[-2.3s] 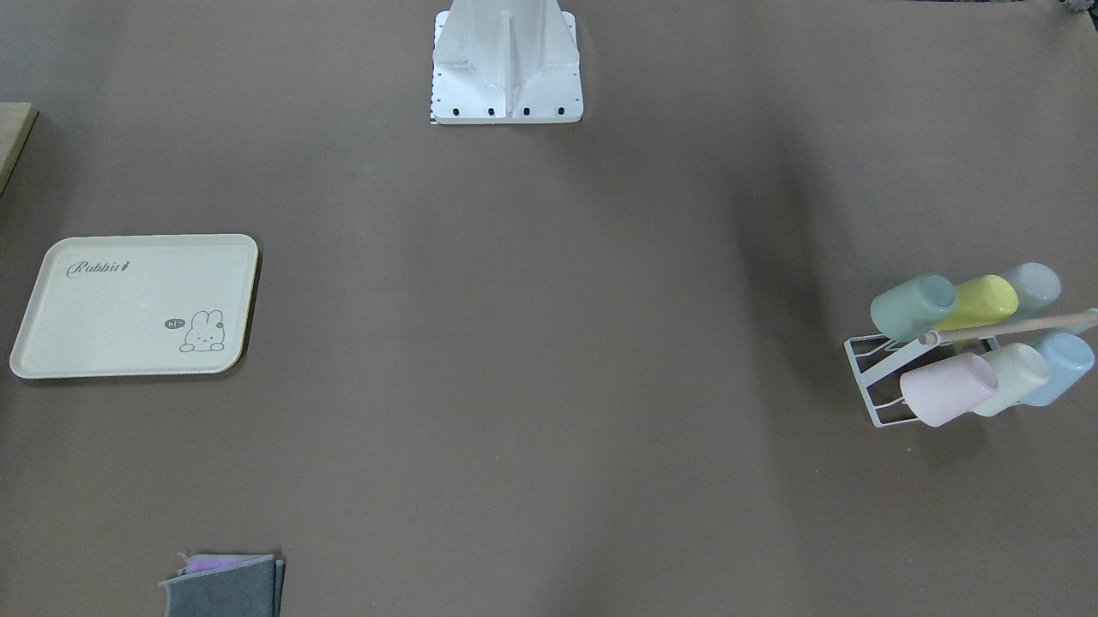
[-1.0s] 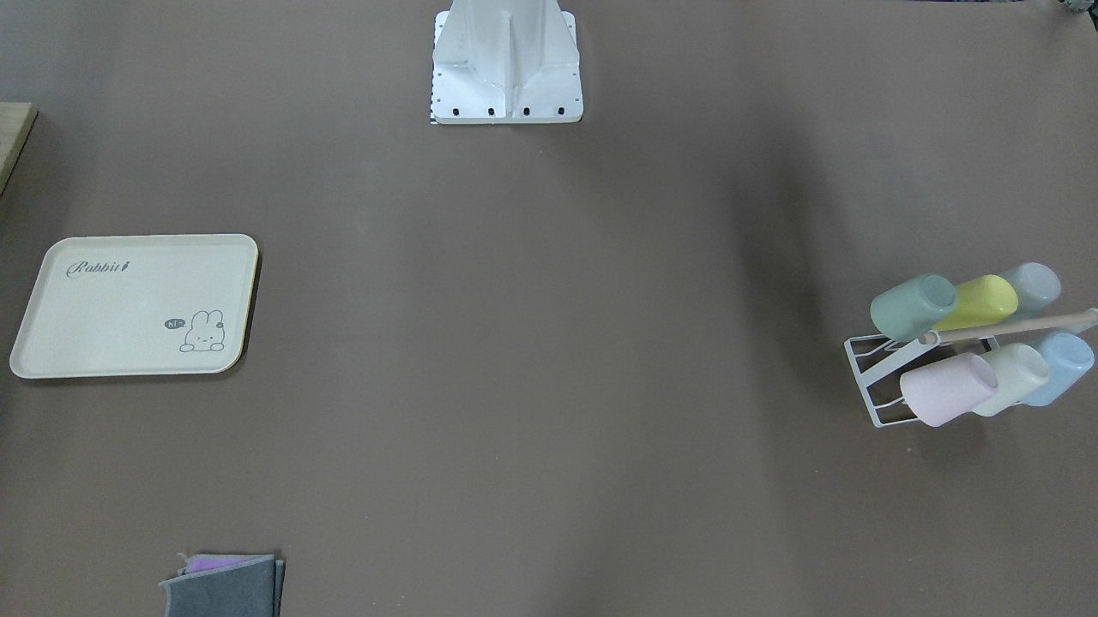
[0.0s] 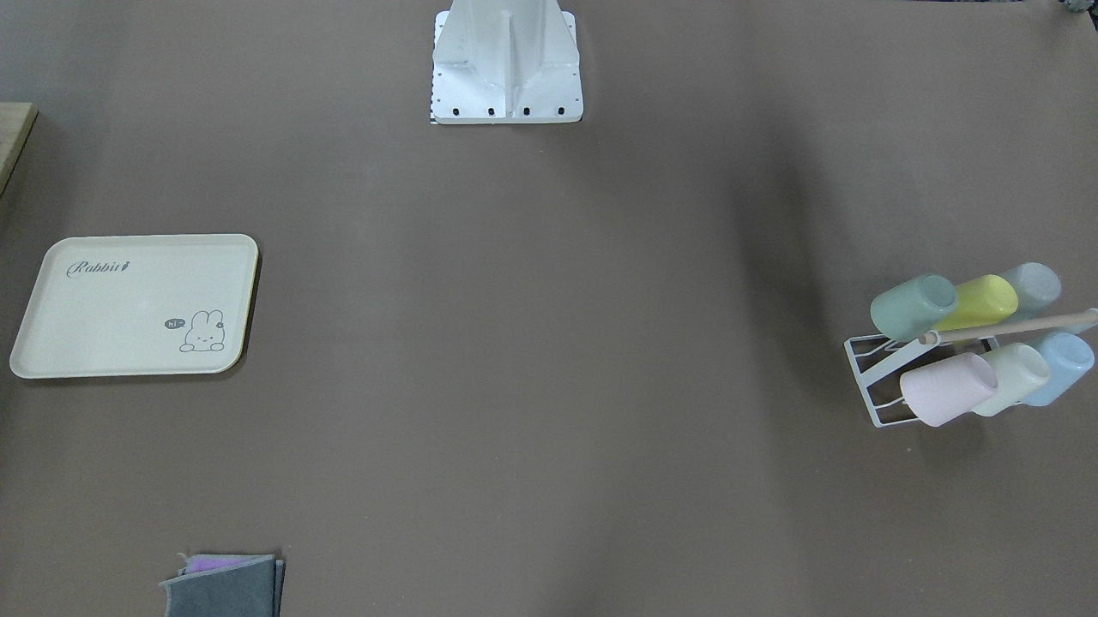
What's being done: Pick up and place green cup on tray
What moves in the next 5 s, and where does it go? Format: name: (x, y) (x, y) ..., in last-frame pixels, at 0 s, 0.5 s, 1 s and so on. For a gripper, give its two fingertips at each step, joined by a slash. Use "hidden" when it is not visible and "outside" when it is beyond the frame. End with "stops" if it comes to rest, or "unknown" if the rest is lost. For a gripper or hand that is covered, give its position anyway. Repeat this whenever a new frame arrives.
white rabbit tray: (137, 305) (137, 305) (137, 305) (137, 305) (137, 305) (137, 305) (137, 305) (137, 305) (139, 308) (143, 312) (223, 307)
robot's left gripper: outside outside outside outside/(1083, 192) outside/(1018, 168) (1060, 201)/(976, 175) (992, 235)/(928, 203) (980, 262)/(945, 221) (948, 291)/(936, 246) (909, 296)/(921, 249) (893, 296)/(913, 250)
robot's right gripper: outside outside outside outside outside (14, 293)/outside (40, 296)/outside (49, 302)/(4, 300) (50, 307)/(25, 306) (46, 310)/(43, 309) (82, 302)/(79, 302)

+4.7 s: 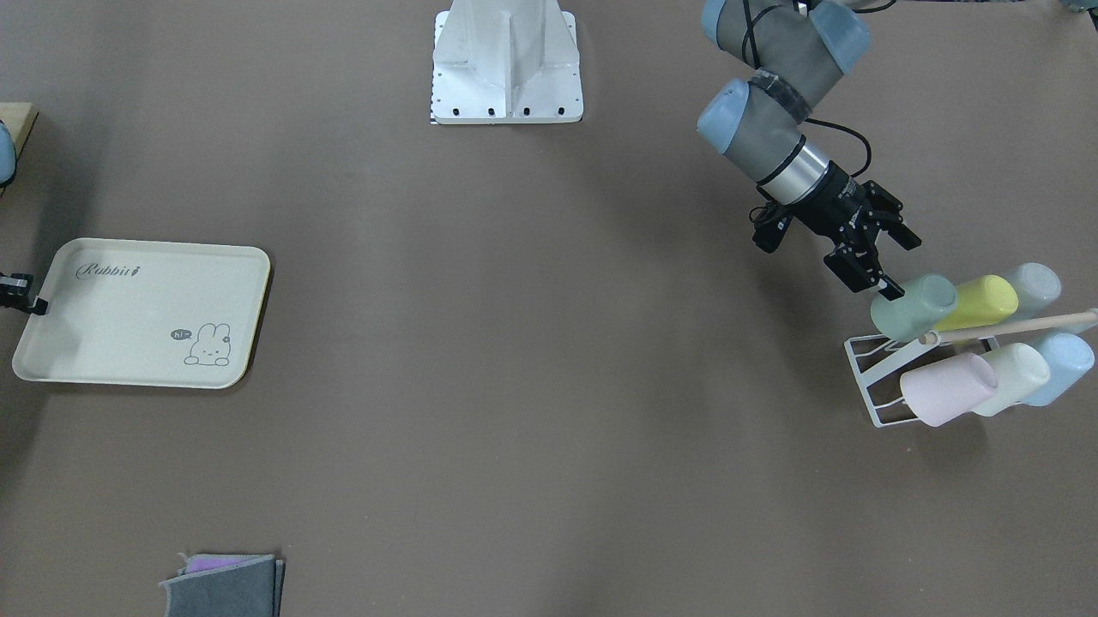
green cup: (913, 307) (913, 307) (913, 307) (913, 307) (914, 307) (916, 307) (924, 303) (944, 291) (964, 279) (945, 274) (885, 276)
white rabbit tray: (144, 314) (270, 303) (396, 292) (490, 285) (526, 282) stops
robot's left gripper: (900, 296)/(916, 249) (892, 299)/(913, 253) (884, 319)/(906, 274) (890, 331)/(911, 286) (900, 334)/(920, 290) (908, 334)/(924, 298) (911, 333)/(925, 301) (925, 323)/(939, 291) (954, 303)/(967, 271) (937, 306)/(946, 276) (861, 303)/(867, 277)
robot's right gripper: (53, 308)/(50, 308) (117, 301)/(114, 302) (288, 297)/(285, 298) (408, 292)/(405, 293) (434, 285)/(431, 286) (428, 286)/(413, 289) (299, 293)/(236, 301) (61, 261)/outside outside outside outside

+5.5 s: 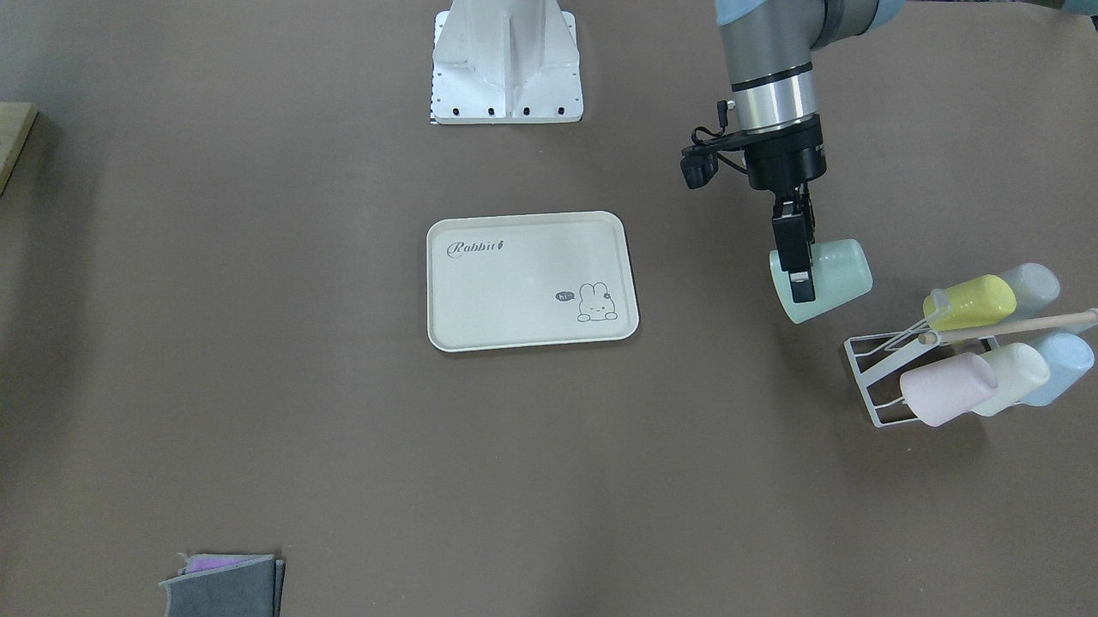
green cup: (820, 279) (749, 275) (679, 271) (608, 267) (539, 266) (514, 265) (511, 263) (513, 262) (522, 264) (531, 266) (540, 267)
robot's left gripper: (804, 301)/(809, 281) (755, 309)/(757, 295) (676, 296)/(671, 278) (594, 279)/(584, 255) (531, 278)/(519, 249) (508, 285)/(494, 252) (514, 280)/(495, 247) (519, 281)/(498, 248) (527, 283)/(505, 252) (541, 288)/(510, 245) (549, 284)/(517, 241)

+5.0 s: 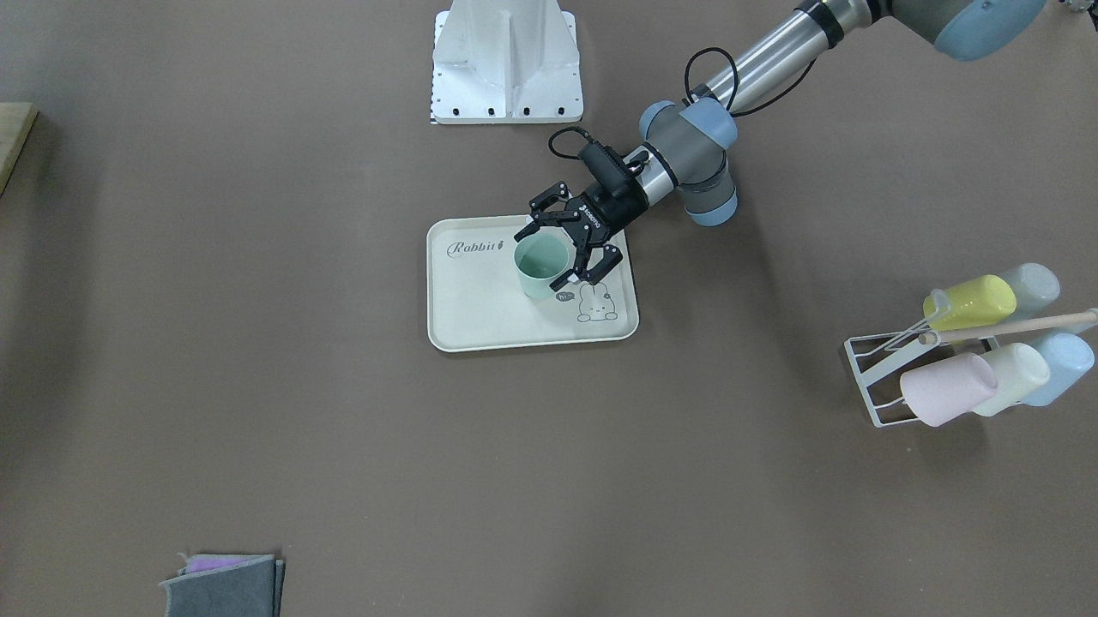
robot's left gripper: (550, 286)/(518, 242) (536, 266)/(502, 221) (577, 286)/(534, 249) (665, 310)/(613, 284) (722, 321)/(665, 300) (820, 332)/(747, 301) (993, 303)/(914, 278) outside/(1048, 245) outside outside outside

